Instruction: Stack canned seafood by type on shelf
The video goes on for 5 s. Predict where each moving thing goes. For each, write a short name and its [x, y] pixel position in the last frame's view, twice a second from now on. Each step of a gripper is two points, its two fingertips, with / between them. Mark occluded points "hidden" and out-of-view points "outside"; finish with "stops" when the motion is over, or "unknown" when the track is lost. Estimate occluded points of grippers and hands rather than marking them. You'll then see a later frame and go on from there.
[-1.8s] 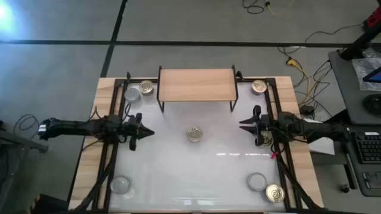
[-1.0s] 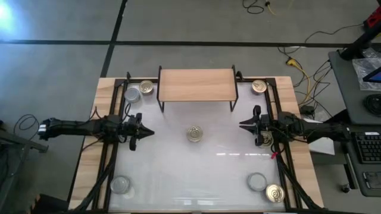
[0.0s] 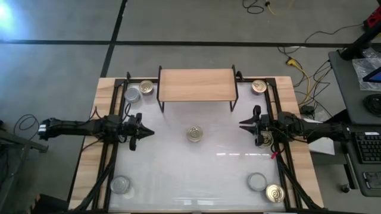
gold pull-tab can: [195, 134] [195, 134] [195, 134] [195, 134] [195, 134] [195, 134] [195, 134] [195, 134] [198, 136] [201, 137] [204, 139]
robot's left gripper: [154, 133]/[154, 133] [155, 133]/[155, 133] [144, 113]/[144, 113] [159, 111]/[159, 111] [163, 112]/[165, 117] [165, 118]/[168, 130] [176, 126]/[178, 140] [185, 131]/[188, 144] [192, 133]/[195, 146] [197, 134]/[200, 147] [200, 134]/[203, 148]
robot's right gripper: [238, 128]/[238, 125] [238, 128]/[238, 125] [238, 128]/[238, 125] [238, 128]/[238, 125] [238, 126]/[238, 124] [238, 125]/[238, 122] [238, 125]/[238, 122] [238, 125]/[238, 122] [238, 124]/[238, 121] [240, 114]/[240, 112] [236, 116]/[236, 115]

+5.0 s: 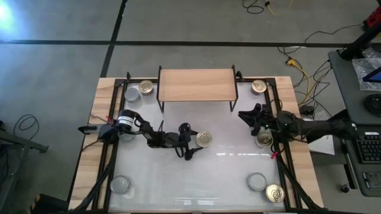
robot's right gripper: [236, 116]/[236, 115] [228, 128]/[229, 127] [218, 134]/[218, 134] [210, 137]/[210, 137] stops

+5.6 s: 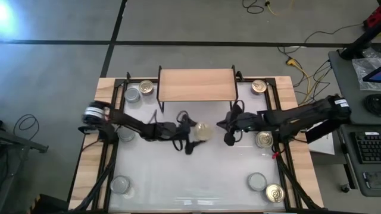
gold pull-tab can: [203, 131] [187, 93] [183, 88] [179, 86] [179, 86] [180, 86] [180, 86] [180, 86] [179, 84] [176, 80] [174, 78]
robot's left gripper: [203, 123]/[206, 138] [181, 85]/[192, 93] [177, 85]/[189, 93] [173, 85]/[185, 94] [173, 85]/[185, 95] [172, 85]/[183, 96] [168, 86]/[178, 98] [164, 100]/[171, 115] [162, 112]/[168, 128] stops
robot's right gripper: [216, 124]/[216, 124] [204, 106]/[204, 105] [182, 87]/[182, 87] [177, 90]/[177, 90] [177, 90]/[177, 89] [180, 88]/[180, 88] [179, 86]/[179, 86] [189, 86]/[189, 86] [184, 94]/[184, 93] [180, 85]/[180, 85] [182, 83]/[182, 83]

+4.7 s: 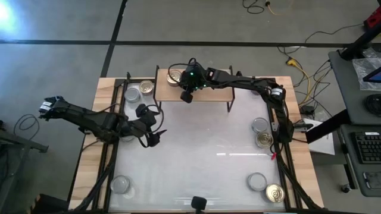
gold pull-tab can: [264, 140] [264, 140] [264, 140] hidden hidden hidden hidden hidden [214, 160] stops
robot's left gripper: [160, 114]/[167, 129] [161, 113]/[167, 128] [161, 113]/[167, 128] [167, 114]/[173, 130] [181, 116]/[188, 131] [188, 125]/[194, 141] [186, 140]/[190, 158] [182, 151]/[185, 169] [176, 163]/[180, 179] [176, 173]/[180, 188] [184, 171]/[187, 188]
robot's right gripper: [180, 86]/[180, 86] [181, 79]/[181, 79] [186, 81]/[186, 81] [204, 140]/[204, 140] [246, 143]/[246, 143] [265, 142]/[265, 142] [253, 150]/[253, 150] [242, 147]/[242, 146] [235, 158]/[235, 158] [218, 164]/[218, 163] [228, 160]/[228, 160]

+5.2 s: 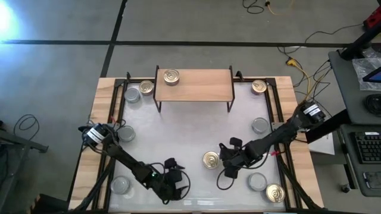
gold pull-tab can: [211, 160] [207, 160] [205, 160] [204, 160] [200, 162] [196, 163] [195, 163] [186, 141] [175, 113] [167, 91] [169, 92]
robot's left gripper: [185, 168]/[189, 185] [187, 165]/[190, 180] [188, 164]/[191, 179] [189, 159]/[192, 175] [195, 155]/[198, 171] [197, 157]/[199, 173] [198, 157]/[200, 173] [191, 151]/[193, 167] [171, 102]/[176, 118] [166, 82]/[170, 96] [169, 87]/[172, 100]
robot's right gripper: [225, 159]/[225, 159] [218, 160]/[218, 160] [214, 159]/[214, 159] [214, 159]/[214, 159] [207, 161]/[207, 161] [204, 162]/[204, 162] [204, 161]/[204, 161] [212, 155]/[212, 154] [208, 154]/[208, 153] [204, 141]/[204, 141] [178, 101]/[178, 101]

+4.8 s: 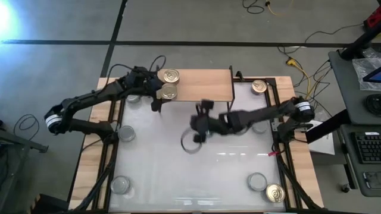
robot's left gripper: [168, 86]/[171, 100] [169, 86]/[172, 99] [167, 85]/[171, 98] [166, 84]/[170, 98] [164, 82]/[168, 96] [161, 87]/[166, 101] [161, 114]/[165, 129] [147, 131]/[154, 144] [142, 121]/[151, 134] [139, 95]/[150, 102] [134, 73]/[140, 72]
robot's right gripper: [190, 116]/[190, 116] [171, 91]/[171, 91] [167, 89]/[167, 89] [168, 91]/[168, 91] [169, 91]/[169, 90] [170, 89]/[170, 89] [170, 86]/[170, 86] [170, 82]/[170, 82] [187, 108]/[187, 108] [211, 128]/[211, 128] [217, 133]/[217, 132]

